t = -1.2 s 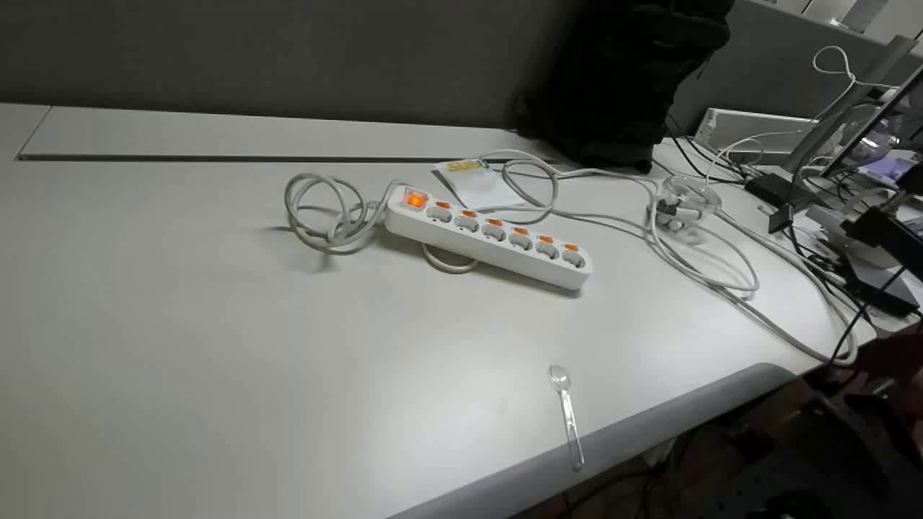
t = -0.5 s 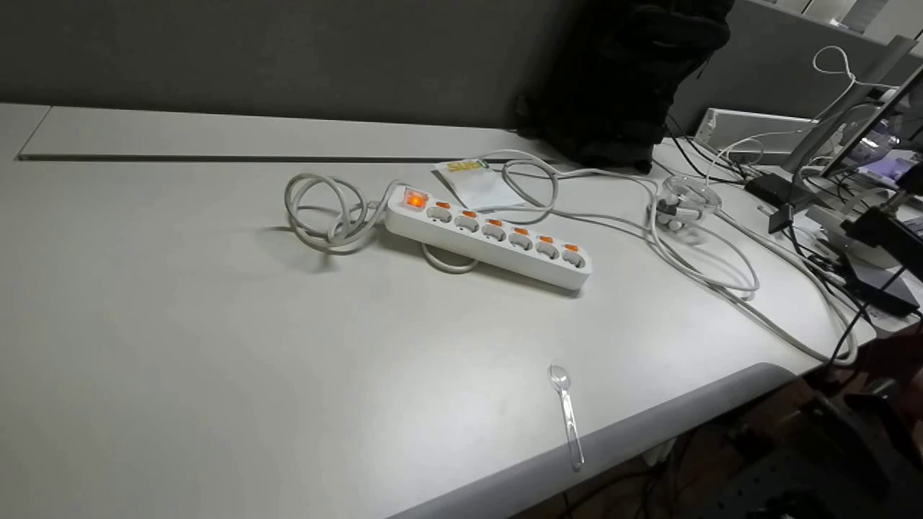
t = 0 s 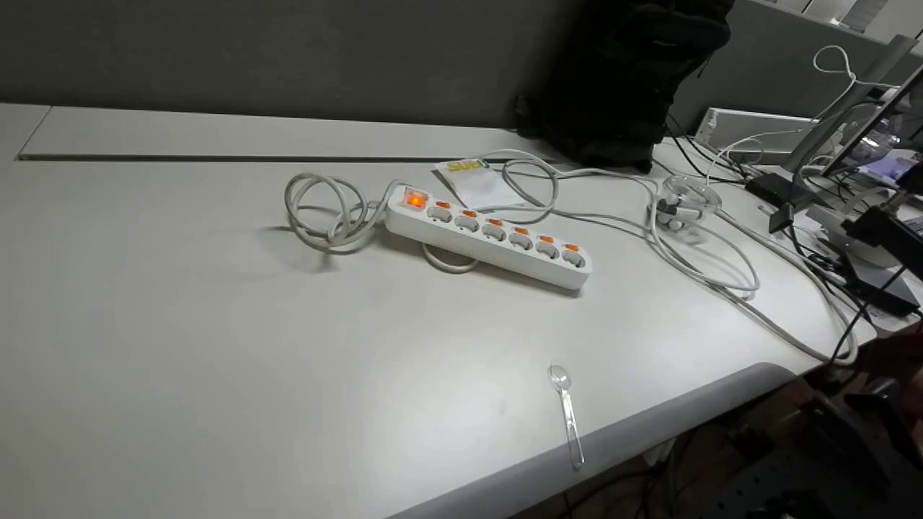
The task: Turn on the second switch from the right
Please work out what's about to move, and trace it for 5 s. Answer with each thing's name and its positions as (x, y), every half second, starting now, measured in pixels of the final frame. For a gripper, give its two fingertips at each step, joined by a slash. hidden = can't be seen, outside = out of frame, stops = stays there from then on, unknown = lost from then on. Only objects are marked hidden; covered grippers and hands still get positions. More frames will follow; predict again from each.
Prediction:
black two-finger gripper: outside outside (581, 115)/(600, 121) (586, 128)/(593, 129) (607, 143)/(613, 144) (585, 172)/(591, 174) (567, 200)/(573, 201) (559, 217)/(564, 218) (555, 225)/(561, 227) (553, 232)/(558, 233) (550, 238)/(556, 240)

